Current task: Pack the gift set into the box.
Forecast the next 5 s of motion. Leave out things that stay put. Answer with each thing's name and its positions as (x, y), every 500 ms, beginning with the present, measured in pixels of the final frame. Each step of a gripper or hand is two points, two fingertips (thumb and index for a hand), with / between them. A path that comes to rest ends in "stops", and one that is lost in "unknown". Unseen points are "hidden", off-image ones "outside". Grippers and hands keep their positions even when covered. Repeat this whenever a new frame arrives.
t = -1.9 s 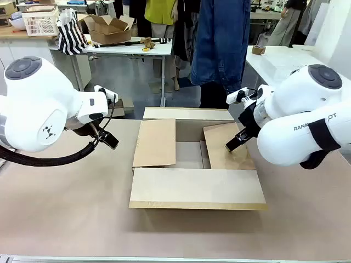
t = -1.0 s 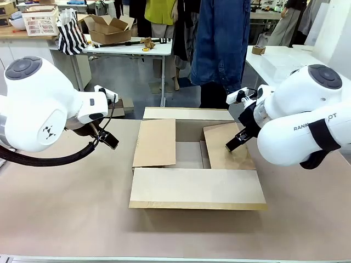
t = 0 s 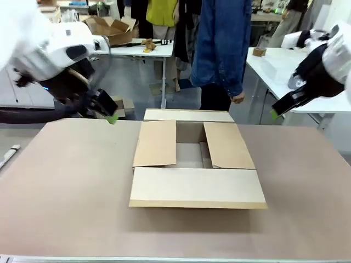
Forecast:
grey CAMPUS pencil pouch: (309, 79) (309, 79) (308, 78) (307, 72) (305, 67) (299, 62) (291, 59) (289, 62) (290, 61) (289, 66) (289, 68)
hand on the left: (243, 100)/(239, 103) (271, 78)/(269, 82) (309, 66)/(311, 67) (310, 62)/(311, 65) (312, 59)/(311, 62) (308, 55)/(305, 59) (299, 51)/(296, 55) (298, 54)/(295, 58) (298, 54)/(296, 57) (296, 59)/(293, 63) (296, 62)/(292, 67)
robot's left gripper: (111, 120)/(85, 112) (111, 111)/(83, 104) (26, 60)/(31, 91) outside/(9, 76) outside outside (50, 27)/(34, 68) (141, 59)/(103, 66) (188, 106)/(156, 106) (204, 131)/(175, 134) (192, 126)/(164, 127)
robot's right gripper: (297, 103)/(271, 114) (300, 108)/(274, 116) (331, 104)/(328, 82) outside outside stops

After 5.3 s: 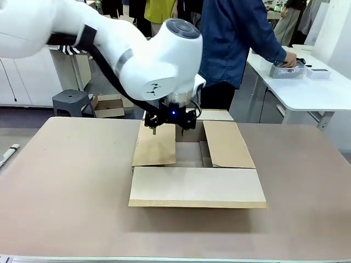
cardboard box: (195, 159) (195, 159) (193, 158) (189, 158) (189, 158) (189, 158) (188, 158) (185, 157) stops
white digital clock: (318, 73) (318, 73) (318, 73) (318, 73) (318, 73) (318, 73) (319, 67) (312, 48) (293, 49) (286, 53) (283, 59)
hand on the left: (296, 64)/(292, 68) (296, 64)/(293, 70) (294, 63)/(291, 68) (296, 59)/(294, 64) (313, 64)/(314, 66) (319, 71)/(324, 70) (320, 68)/(327, 66) (315, 48)/(319, 48) (295, 48)/(298, 51) (288, 52)/(291, 54) (284, 57)/(288, 59)
robot's left gripper: (184, 134)/(157, 132) (182, 143)/(157, 137) (171, 142)/(147, 134) (166, 136)/(141, 127) (163, 125)/(138, 117) (149, 119)/(122, 113) (135, 109)/(106, 107) (117, 108)/(88, 112) (112, 119)/(85, 127) (123, 124)/(100, 134) (123, 123)/(101, 134)

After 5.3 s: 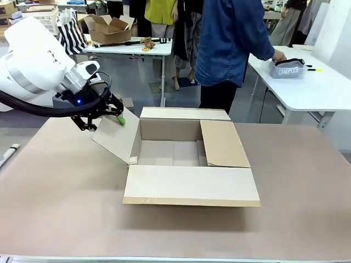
hand on the left: (282, 60)/(286, 61) outside outside outside (299, 46)/(297, 51) (311, 56)/(314, 58) (312, 64)/(316, 66) (312, 59)/(317, 62) (307, 50)/(311, 52) (295, 50)/(297, 53) (281, 57)/(280, 61)
robot's right gripper: outside (240, 110)/(220, 96) (233, 130)/(209, 126) (233, 137)/(201, 143) (242, 142)/(212, 148) (234, 144)/(206, 147) (222, 142)/(196, 148) (226, 134)/(201, 143) (229, 129)/(205, 141) (232, 121)/(208, 134) (247, 111)/(222, 124)

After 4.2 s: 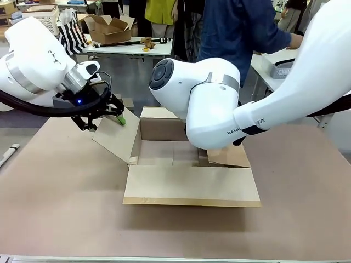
hand on the left: (304, 45)/(307, 48) (290, 52)/(290, 56) (279, 58)/(276, 62) outside outside (302, 54)/(305, 57) (303, 58)/(307, 60) (298, 59)/(301, 62) (290, 57)/(290, 61) (281, 56)/(278, 60) (278, 57)/(273, 61)
robot's right gripper: (229, 127)/(206, 139) (235, 116)/(211, 129) (258, 112)/(231, 124) (258, 115)/(231, 126) (269, 116)/(240, 118) (294, 123)/(266, 119) (288, 126)/(260, 122) (276, 135)/(253, 128) stops

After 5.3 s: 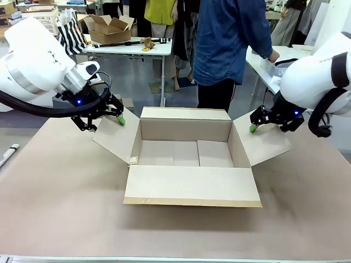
translucent plastic basket: (284, 67) (284, 67) (284, 67) (284, 67) (284, 67) (284, 67) (284, 67) (284, 66) (286, 62) (280, 54) (272, 52)
grey CAMPUS pencil pouch: (288, 68) (288, 68) (288, 68) (288, 68) (288, 68) (288, 68) (288, 68) (289, 67) (291, 62) (285, 53) (277, 50)
hand on the left: (277, 59)/(273, 63) (271, 58)/(268, 63) (242, 98)/(238, 102) (236, 101)/(232, 105) (238, 100)/(234, 105) (242, 98)/(238, 102) (262, 83)/(258, 87) (293, 65)/(290, 70) (298, 61)/(295, 67) (290, 50)/(287, 57) (278, 48)/(273, 55)
hand on the right: outside outside outside outside outside outside (254, 49)/(258, 50) outside outside (269, 40)/(274, 41) (274, 39)/(280, 40)

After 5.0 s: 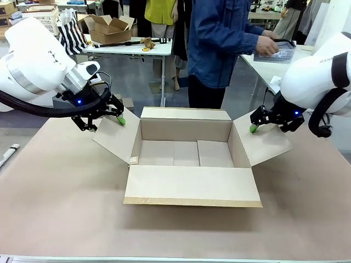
translucent plastic basket: (272, 52) (247, 60) (222, 70) (204, 85) (196, 109) (189, 133) (187, 148) stops
grey CAMPUS pencil pouch: (277, 50) (237, 56) (205, 63) (181, 77) (172, 102) (163, 128) (161, 144) stops
white digital clock: hidden (245, 59) (219, 68) (201, 84) (194, 109) (187, 134) (185, 149) stops
yellow and black highlighter: hidden hidden hidden (212, 92) (206, 116) (200, 140) (199, 154) stops
white marker with black cap: hidden hidden hidden (230, 95) (225, 119) (221, 142) (219, 156) stops
hand on the left: (278, 48)/(273, 55) (229, 55)/(222, 60) (193, 56)/(187, 63) (168, 67)/(162, 75) (160, 91)/(152, 102) (151, 115)/(141, 129) (156, 129)/(139, 145) (162, 130)/(139, 146) (160, 97)/(156, 105) (161, 108)/(157, 115) (161, 116)/(156, 123)
hand on the right: (274, 39)/(280, 40) (264, 51)/(269, 53) (249, 63)/(254, 67) (237, 79)/(243, 85) (231, 102)/(239, 109) (224, 125)/(235, 133) (219, 138)/(233, 148) (214, 133)/(234, 146) (228, 105)/(228, 112) (225, 109)/(227, 113) (221, 112)/(227, 116)

